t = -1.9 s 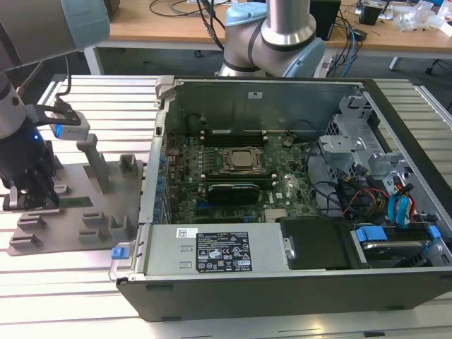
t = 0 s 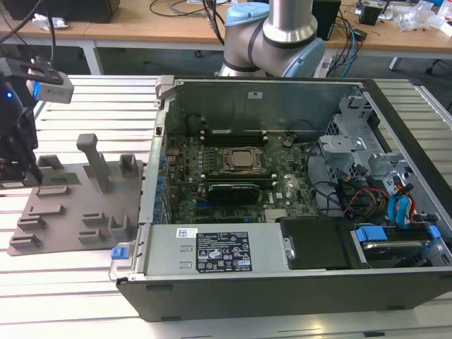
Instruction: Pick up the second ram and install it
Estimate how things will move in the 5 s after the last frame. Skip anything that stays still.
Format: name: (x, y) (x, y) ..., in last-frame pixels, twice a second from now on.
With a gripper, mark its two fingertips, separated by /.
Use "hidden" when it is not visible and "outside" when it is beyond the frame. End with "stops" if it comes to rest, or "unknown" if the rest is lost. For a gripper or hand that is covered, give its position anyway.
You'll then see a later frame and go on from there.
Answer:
green RAM stick: (32, 181) (23, 170) (15, 160) (7, 149) (3, 138) (1, 128) (3, 121) (11, 121) (40, 122) (72, 122) (100, 122)
gripper: (39, 181)/(39, 183) (34, 173)/(33, 175) (26, 161)/(25, 163) (17, 149)/(16, 151) (10, 139)/(9, 141) (3, 129)/(2, 131) outside (22, 121)/(22, 123) (53, 121)/(52, 123) (81, 121)/(80, 123) (112, 121)/(111, 123)

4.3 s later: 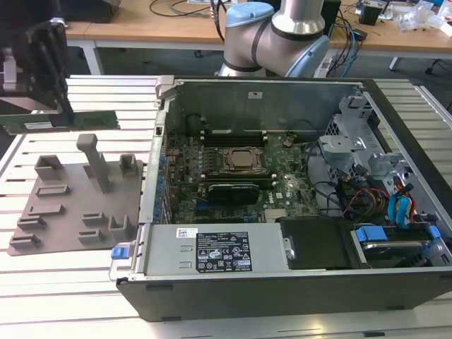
green RAM stick: (60, 122) (89, 122) (113, 122) (131, 120) (149, 119) (167, 117) (183, 117) (196, 117) (208, 118) (216, 119) (225, 119)
gripper: (72, 121)/(71, 123) (99, 121)/(98, 123) (124, 121)/(124, 123) (145, 121)/(145, 123) (162, 118)/(162, 120) (179, 116)/(179, 118) (192, 114)/(193, 116) (203, 116)/(204, 118) (212, 118)/(212, 120) (219, 118)/(219, 120) (227, 118)/(228, 120)

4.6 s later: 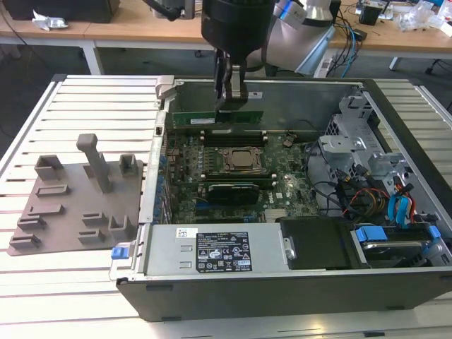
green RAM stick: (218, 119) (227, 119) (234, 120) (240, 124) (245, 127) (245, 127) (246, 128) (245, 130) (245, 131) (245, 133) (244, 136)
gripper: (221, 118)/(221, 120) (229, 118)/(230, 119) (238, 118)/(238, 120) (243, 124)/(243, 126) (247, 126)/(248, 128) (248, 127)/(249, 128) (248, 127)/(249, 128) (248, 127)/(249, 128) (248, 127)/(249, 128) (248, 131)/(248, 133) (247, 137)/(247, 139)

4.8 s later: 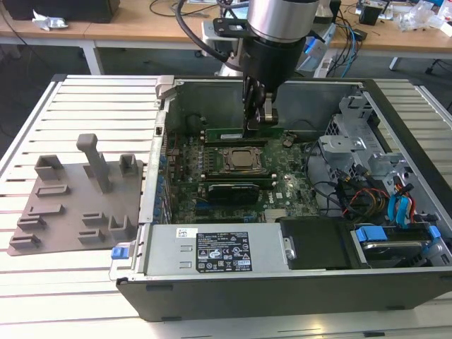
green RAM stick: (244, 134) (244, 139) (243, 144) (243, 148) (242, 153) (241, 155) (240, 156) (240, 158) (240, 161) (240, 164) (240, 167)
gripper: (247, 135)/(248, 136) (246, 140)/(247, 142) (246, 145)/(246, 147) (245, 149)/(246, 150) (245, 151)/(245, 153) (244, 155)/(244, 157) (244, 156)/(244, 158) (244, 157)/(244, 158) (243, 160)/(244, 161) (243, 162)/(243, 164) (243, 167)/(243, 168)

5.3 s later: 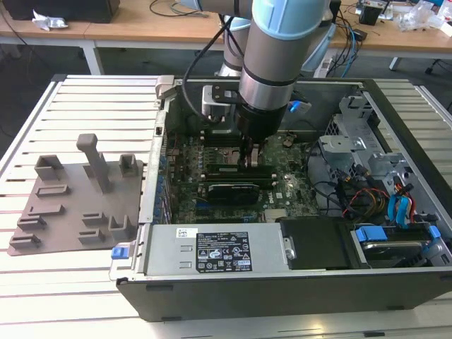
gripper: (242, 168)/(242, 170) (242, 170)/(242, 172) (242, 171)/(242, 172) (242, 172)/(242, 174) (242, 172)/(242, 173) (242, 172)/(242, 174) (242, 173)/(242, 175) (242, 175)/(242, 176) (242, 171)/(242, 175) (243, 156)/(243, 157) (243, 155)/(243, 155)

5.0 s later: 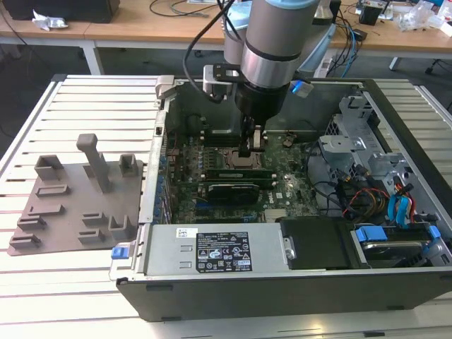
gripper: (243, 155)/(243, 155) (243, 155)/(243, 155) (253, 156)/(253, 156) (261, 161)/(261, 161) (265, 168)/(265, 168) (264, 168)/(264, 168) (250, 167)/(250, 167) (236, 168)/(236, 168) (223, 170)/(223, 170) (223, 169)/(223, 169) (230, 167)/(230, 167)

